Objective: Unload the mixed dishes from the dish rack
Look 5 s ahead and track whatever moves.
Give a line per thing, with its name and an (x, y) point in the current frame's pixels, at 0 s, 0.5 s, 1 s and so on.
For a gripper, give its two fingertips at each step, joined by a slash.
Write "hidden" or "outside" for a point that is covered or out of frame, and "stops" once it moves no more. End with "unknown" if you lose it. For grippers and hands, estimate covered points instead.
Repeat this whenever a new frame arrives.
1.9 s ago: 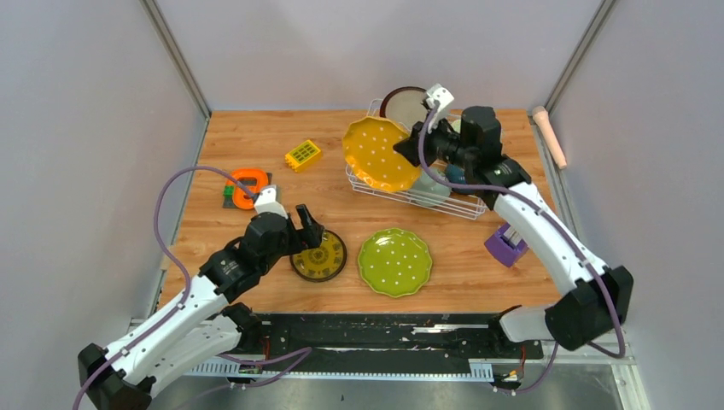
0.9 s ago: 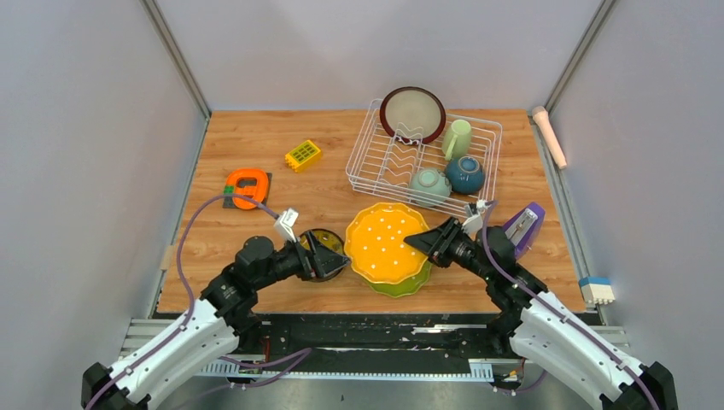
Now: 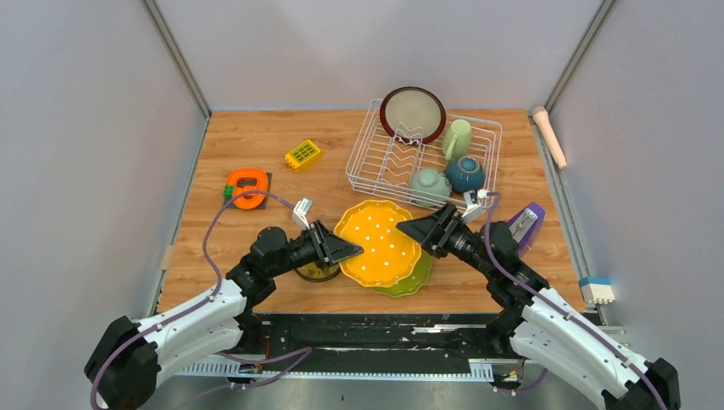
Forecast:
orange dotted plate: (377, 243) (358, 253) (356, 259) (372, 258) (389, 256) (394, 259) stops
robot's left gripper: (359, 249)/(361, 247) (341, 257)/(344, 254) (337, 270)/(341, 266) (354, 264)/(359, 261) (369, 258)/(376, 256) (363, 267)/(378, 264) (360, 266)/(386, 263) (360, 267)/(387, 267) (354, 264)/(382, 266) (316, 230)/(346, 229) (284, 228)/(315, 222)
robot's right gripper: (398, 224)/(408, 234) (420, 212)/(438, 228) (432, 211)/(452, 224) (426, 214)/(445, 223) (420, 216)/(441, 224) (422, 215)/(443, 223) (421, 216)/(442, 224) (422, 209)/(447, 216) (416, 184)/(449, 183) (421, 139)/(450, 119) (420, 111)/(443, 91)

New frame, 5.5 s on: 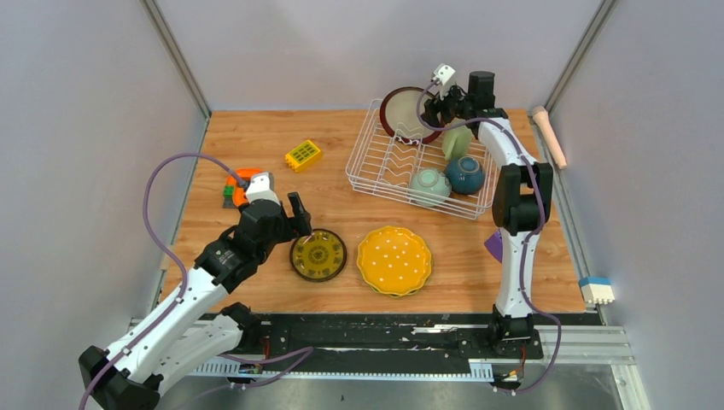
red-rimmed cream plate: (412, 116) (412, 116) (412, 118) (411, 120) (411, 114) (409, 103) (394, 109) (387, 190) (388, 242) (395, 253) (397, 256)
robot's left gripper: (276, 221)/(308, 214) (266, 228)/(298, 219) (267, 233)/(298, 223) (262, 237)/(293, 227) (260, 240)/(291, 229) (260, 244)/(291, 232) (269, 251)/(298, 241) (276, 252)/(302, 246) (282, 255)/(307, 251) (288, 256)/(314, 251) (289, 256)/(315, 251)
robot's right gripper: (422, 116)/(436, 101) (423, 111)/(432, 100) (427, 108)/(431, 102) (422, 110)/(425, 106) (420, 103)/(422, 98) (422, 89)/(425, 84) (413, 83)/(418, 81) (390, 181)/(394, 182) (417, 231)/(420, 234) (424, 246)/(428, 249) (419, 244)/(428, 252)

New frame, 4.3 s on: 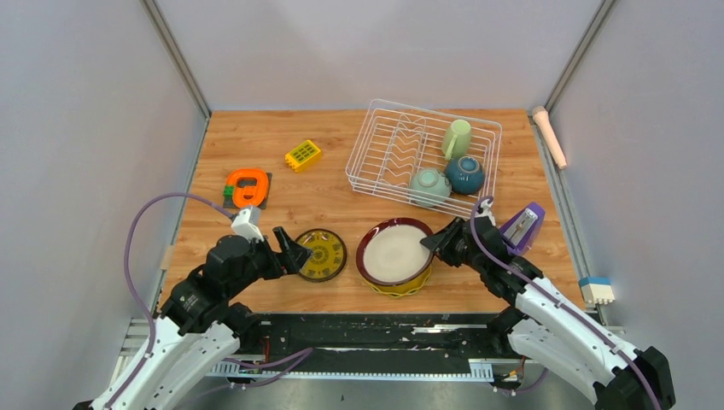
robot's right gripper: (422, 241)/(426, 244) (423, 245)/(427, 249) (414, 245)/(428, 256) (411, 243)/(436, 255) (416, 234)/(448, 245) (429, 181)/(463, 193) (430, 175)/(457, 193) (432, 172)/(458, 190) (428, 174)/(453, 189) (430, 170)/(450, 182) (436, 169)/(441, 172)

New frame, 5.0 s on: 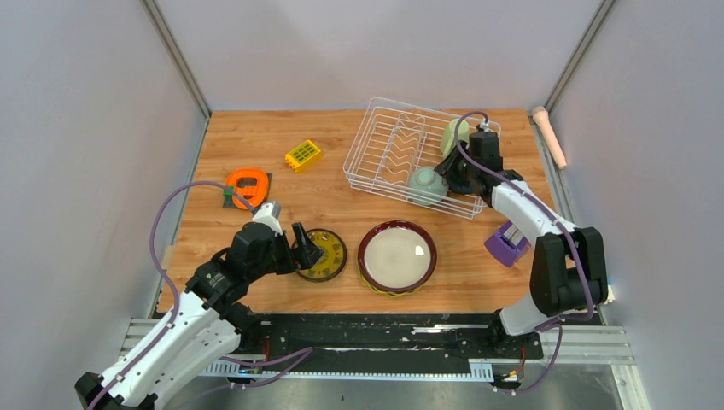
pale green bowl: (427, 186) (427, 186) (427, 187) (427, 187) (427, 187) (427, 187) (427, 187) (431, 171) (430, 161) (411, 161) (395, 184)
robot's left gripper: (296, 257)/(323, 252) (297, 256)/(323, 251) (297, 256)/(324, 252) (298, 256)/(325, 251) (299, 255)/(326, 250) (299, 255)/(326, 251) (299, 255)/(326, 251) (301, 254)/(327, 249) (305, 247)/(331, 244) (312, 236)/(337, 230) (348, 204)/(365, 197)
robot's right gripper: (437, 168)/(441, 171) (413, 166)/(438, 164) (413, 171)/(438, 160) (417, 173)/(433, 166) (418, 172)/(440, 165) (418, 178)/(437, 171) (421, 177)/(439, 173) (430, 156)/(449, 155) (439, 152)/(455, 158) (428, 151)/(435, 159) (407, 180)/(406, 189)

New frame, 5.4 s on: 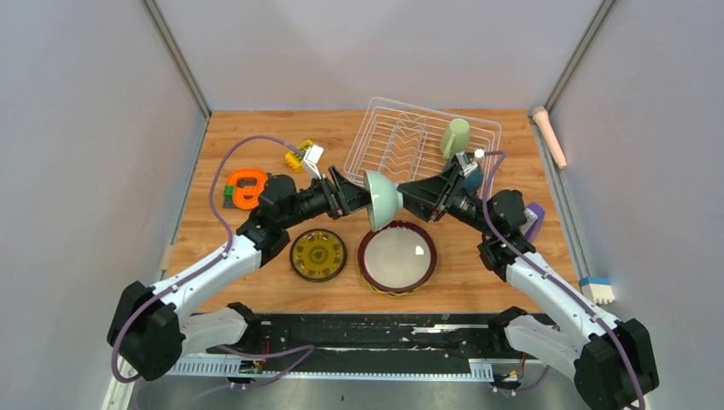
pale green bowl: (382, 200) (378, 205) (359, 212) (314, 231) (275, 243) (260, 249) stops
robot's left gripper: (370, 200)/(380, 196) (378, 197)/(378, 197) (355, 212)/(355, 212) (295, 241)/(295, 241) (258, 256)/(258, 256) (246, 271)/(246, 271) (251, 282)/(255, 275) (246, 282)/(260, 251) (236, 272)/(254, 244) (273, 221)/(302, 209) (331, 151)/(354, 149)
robot's right gripper: (399, 184)/(395, 193) (404, 179)/(398, 187) (424, 189)/(422, 204) (384, 221)/(398, 229) (386, 220)/(403, 223) (390, 219)/(410, 226) (392, 220)/(413, 229) (397, 219)/(420, 231) (401, 220)/(426, 230) (408, 191)/(439, 198) (431, 172)/(465, 181)

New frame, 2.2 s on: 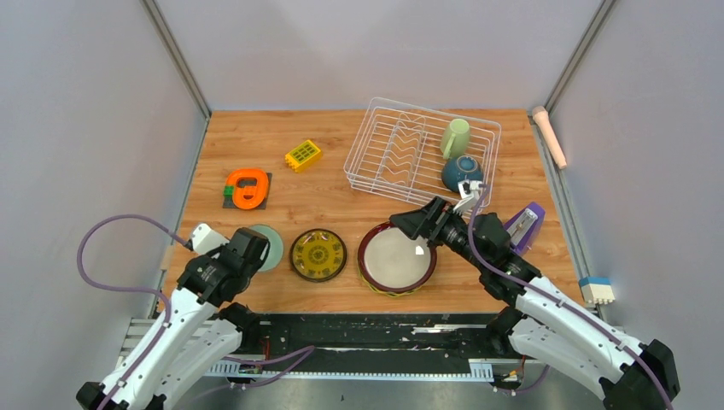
light green mug: (455, 138) (453, 138) (452, 138) (450, 137) (449, 137) (448, 137) (446, 136) (445, 136) stops
dark blue bowl: (463, 174) (463, 173) (462, 171) (462, 169) (462, 168) (462, 166) (462, 164) (462, 163) stops
robot's left gripper: (245, 264)/(245, 264) (250, 279)/(250, 279) (247, 289)/(261, 262) (241, 277)/(252, 246) (246, 253)/(272, 233) (304, 182)/(334, 175) (343, 155)/(354, 155) (348, 162)/(348, 162) stops
robot's right gripper: (391, 216)/(409, 221) (391, 220)/(411, 228) (394, 220)/(416, 231) (399, 220)/(423, 231) (402, 214)/(430, 222) (421, 180)/(454, 189) (429, 172)/(463, 178) (429, 176)/(462, 174) (430, 175)/(456, 159) (435, 178)/(457, 157) (439, 177)/(460, 155)

